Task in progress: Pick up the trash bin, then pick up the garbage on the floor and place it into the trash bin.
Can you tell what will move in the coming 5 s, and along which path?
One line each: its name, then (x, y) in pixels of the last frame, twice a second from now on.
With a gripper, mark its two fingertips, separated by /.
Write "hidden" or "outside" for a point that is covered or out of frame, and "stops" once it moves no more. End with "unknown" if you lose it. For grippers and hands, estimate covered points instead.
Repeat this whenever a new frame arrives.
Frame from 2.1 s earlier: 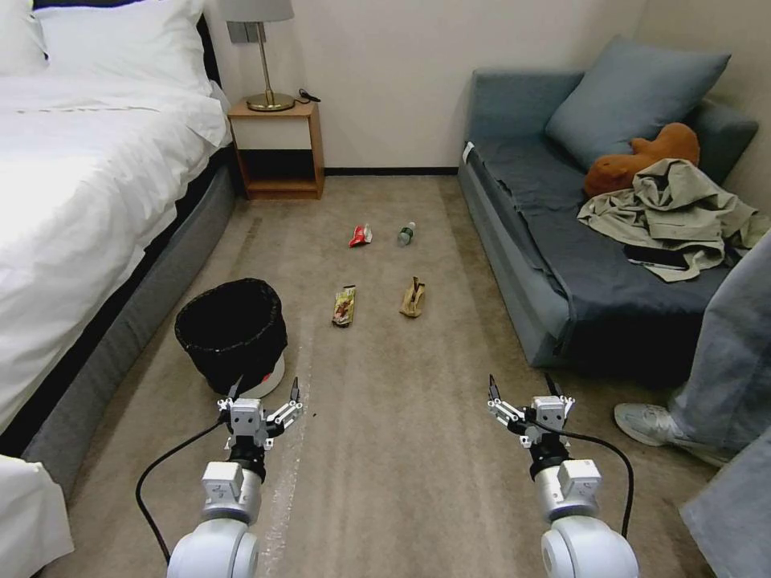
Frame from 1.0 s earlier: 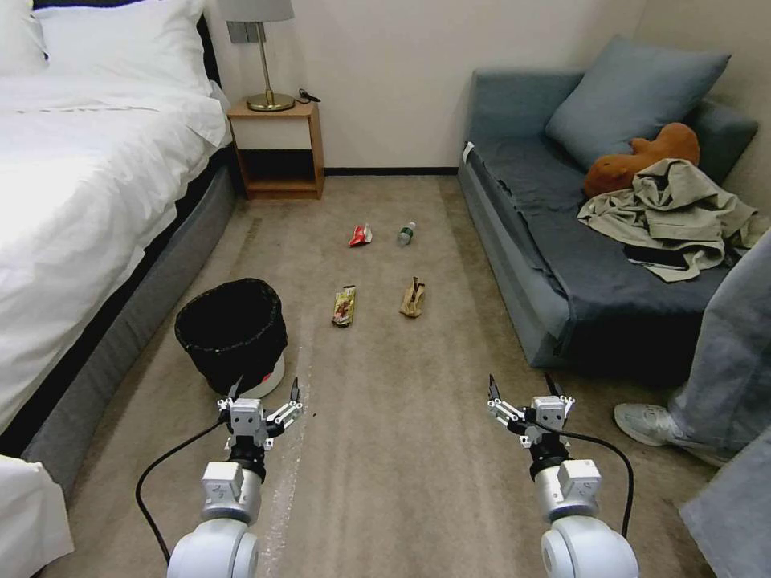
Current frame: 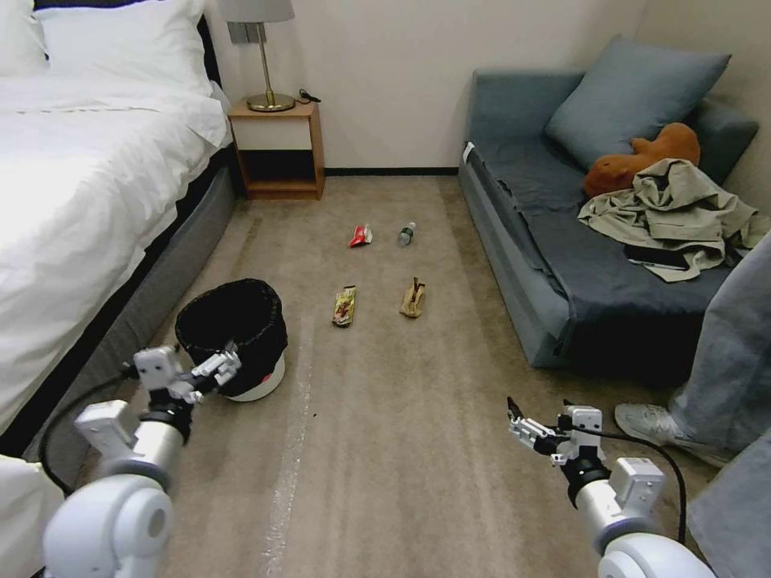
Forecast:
trash bin with black liner: (234, 338) (234, 338) (234, 338) (234, 338) (233, 338) (232, 338) (231, 338) (234, 346) (212, 332) (163, 357) (145, 372)
robot's left gripper: (176, 350)/(234, 338) (158, 344)/(208, 325) (139, 353)/(184, 328) (134, 346)/(175, 320) (154, 350)/(191, 324) (169, 360)/(204, 334) (182, 359)/(201, 345) (186, 355)/(188, 354) (161, 338)/(162, 337) (87, 359)/(89, 359) (67, 376)/(69, 375)
robot's right gripper: (566, 406)/(510, 404) (565, 413)/(509, 411) (561, 418)/(505, 415) (554, 425)/(499, 423) (555, 431)/(500, 428) (553, 435)/(498, 431) (548, 437)/(494, 432) (548, 437)/(494, 431) (541, 432)/(488, 428) (523, 420)/(471, 418) (515, 416)/(464, 415)

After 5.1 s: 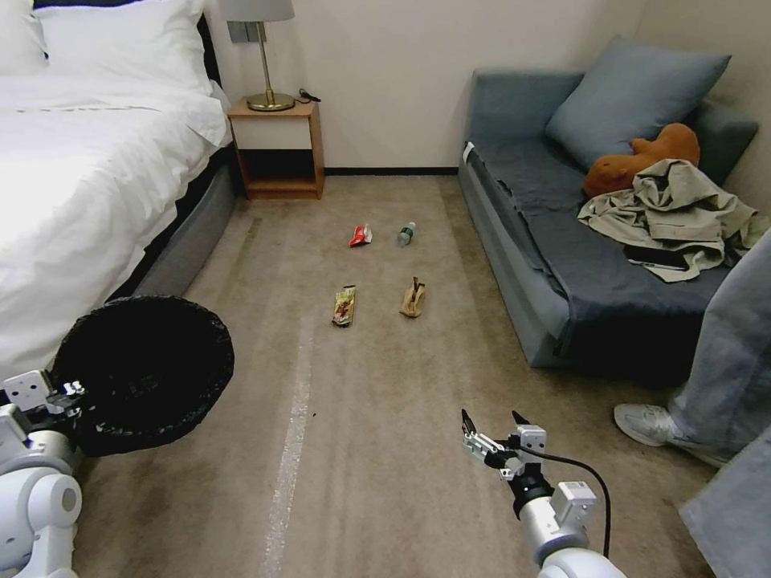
trash bin with black liner: (143, 374) (158, 375) (166, 376) (167, 376) (168, 379) (160, 380) (157, 381) stops
brown paper bag: (412, 299) (413, 304) (415, 312) (416, 321) (417, 330) (418, 342) (419, 355) (421, 371) (423, 388) (425, 406) (426, 427)
yellow snack wrapper: (345, 306) (344, 312) (343, 320) (342, 328) (342, 339) (340, 352) (338, 365) (336, 381) (334, 398) (333, 416) (330, 438)
robot's left gripper: (72, 376)/(74, 375) (88, 374)/(89, 374) (93, 378)/(95, 377) (95, 376)/(97, 376) (95, 378)/(97, 378) (88, 382)/(90, 381) (85, 383)/(87, 382) stops
robot's right gripper: (516, 416)/(466, 415) (519, 418)/(469, 418) (518, 420)/(468, 420) (517, 419)/(467, 419) (513, 422)/(463, 422) (506, 427)/(458, 428) (505, 429)/(457, 430) (502, 430)/(455, 431) (502, 433)/(454, 434) (498, 432)/(451, 434) (494, 433)/(447, 435)

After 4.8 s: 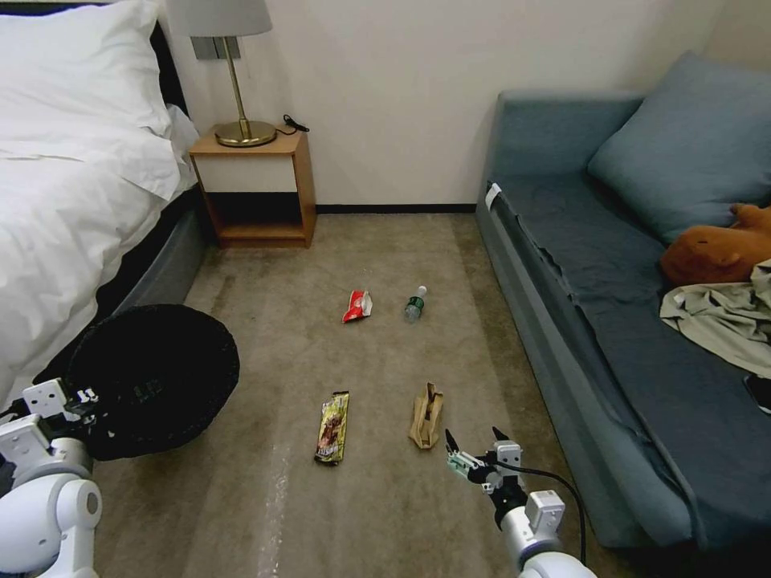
trash bin with black liner: (153, 382) (153, 382) (152, 382) (153, 381) (158, 379) (168, 379) (181, 388) (176, 398) (177, 399) stops
brown paper bag: (426, 418) (427, 439) (429, 458) (430, 478) (430, 490) (430, 490) (430, 490) (428, 492) (422, 497) (431, 496) (434, 461)
yellow snack wrapper: (331, 429) (328, 451) (325, 471) (323, 491) (322, 503) stops
robot's left gripper: (81, 383)/(82, 382) (81, 383)/(83, 383) (77, 387)/(79, 386) (76, 386)/(77, 385) (101, 367)/(103, 367) (101, 378)/(103, 378) (114, 388)/(115, 388) (106, 398)/(107, 398) (109, 398)/(110, 398) (109, 398)/(110, 398) (114, 403)/(115, 402)
robot's right gripper: (496, 432)/(449, 434) (491, 433)/(445, 436) (485, 438)/(439, 442) (477, 441)/(432, 446) (479, 445)/(435, 453) (464, 459)/(424, 470) (466, 451)/(431, 467) (442, 456)/(409, 475) (436, 463)/(417, 474) (429, 463)/(427, 464) (433, 428)/(433, 429)

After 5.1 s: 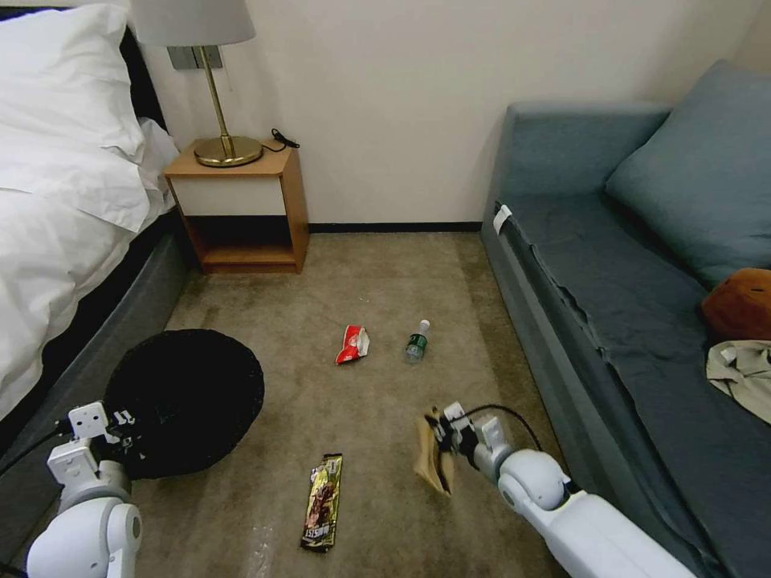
trash bin with black liner: (183, 402) (194, 403) (202, 405) (212, 408) (221, 410) (220, 409) (212, 408) (198, 406) (199, 405) (204, 402) (208, 402)
brown paper bag: (435, 453) (360, 413) (249, 387) (221, 394) (228, 391) (239, 414) (234, 419) (223, 417) (225, 415) (230, 413) (233, 412)
robot's left gripper: (114, 403)/(116, 402) (129, 404)/(130, 403) (137, 404)/(138, 404) (146, 407)/(148, 407) (158, 411)/(160, 410) (157, 409)/(158, 408) (147, 409)/(149, 408) (132, 410)/(134, 409) (136, 409)/(137, 408) (139, 406)/(141, 406) (144, 407)/(146, 406)
robot's right gripper: (426, 414)/(426, 414) (340, 364)/(339, 364) (245, 345)/(244, 346) (211, 358)/(211, 358) (232, 350)/(230, 351) (246, 361)/(217, 375) (294, 375)/(253, 398) (337, 401)/(300, 421) (340, 450)/(304, 476) (343, 468)/(310, 497) (352, 475)/(320, 504)

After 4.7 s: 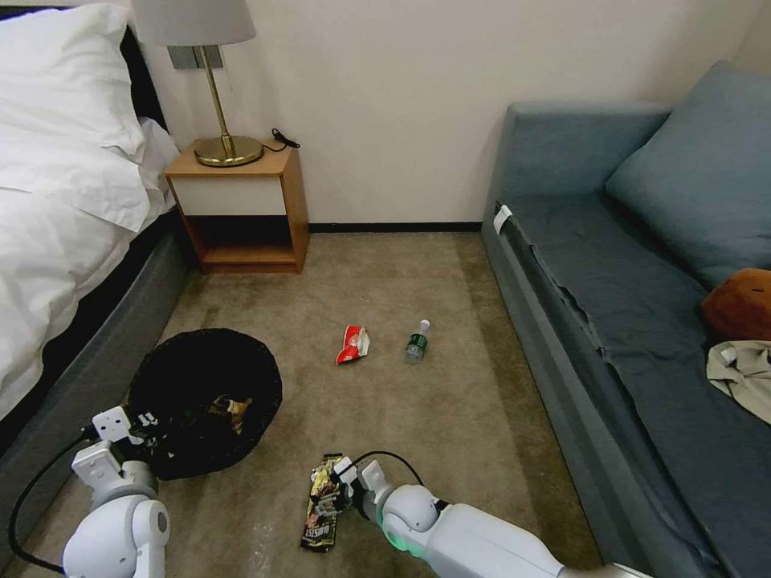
trash bin with black liner: (205, 402) (210, 402) (211, 403) (211, 401) (211, 400) (209, 402) (211, 405) (221, 406) (231, 408) (229, 410) (221, 407)
brown paper bag: (230, 413) (235, 412) (237, 412) (237, 410) (236, 409) (236, 410) (237, 414) (247, 416) stops
yellow snack wrapper: (322, 503) (322, 503) (322, 503) (323, 500) (316, 499) (326, 466) (377, 377) (293, 345) (232, 365) (235, 399) (234, 417)
robot's left gripper: (140, 407)/(142, 406) (146, 407)/(147, 407) (146, 408)/(148, 408) (146, 408)/(148, 407) (145, 406)/(147, 406) (143, 408)/(145, 407) (146, 411)/(147, 410) (156, 411)/(158, 410) (169, 411)/(170, 410) (169, 417)/(170, 416) (160, 411)/(162, 410)
robot's right gripper: (347, 470)/(314, 499) (353, 477)/(320, 506) (354, 488)/(323, 520) (343, 500)/(324, 521) (329, 512)/(327, 514) (339, 477)/(339, 477) (393, 382)/(393, 382) (322, 347)/(321, 347) (235, 388)/(235, 389) (265, 394)/(256, 398) (287, 384)/(252, 400)

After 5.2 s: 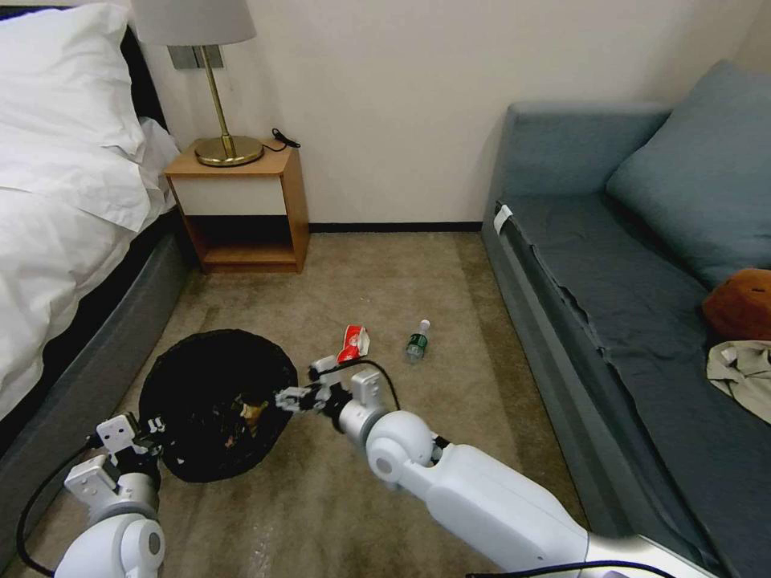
trash bin with black liner: (218, 405) (211, 400) (195, 397) (193, 399) (192, 405) (187, 408) (176, 411) (171, 413) stops
brown paper bag: (249, 414) (243, 409) (229, 405) (226, 408) (225, 414) (222, 416) (212, 417) (207, 419) stops
yellow snack wrapper: (231, 423) (227, 418) (211, 415) (208, 417) (206, 423) (203, 426) (193, 428) stops
robot's left gripper: (154, 409)/(155, 409) (146, 406)/(148, 405) (127, 402)/(129, 402) (125, 405)/(126, 404) (123, 412)/(125, 412) (118, 414)/(120, 414) (101, 418)/(103, 418) (100, 420)/(102, 420) (102, 422)/(104, 422) stops
robot's right gripper: (312, 369)/(271, 384) (400, 370)/(360, 376) (440, 392)/(400, 394) (436, 394)/(397, 396) (428, 393)/(388, 396) (427, 395)/(388, 399) (428, 398)/(389, 402) (425, 400)/(387, 405) (425, 404)/(387, 409) (426, 407)/(388, 412) (429, 412)/(391, 418)

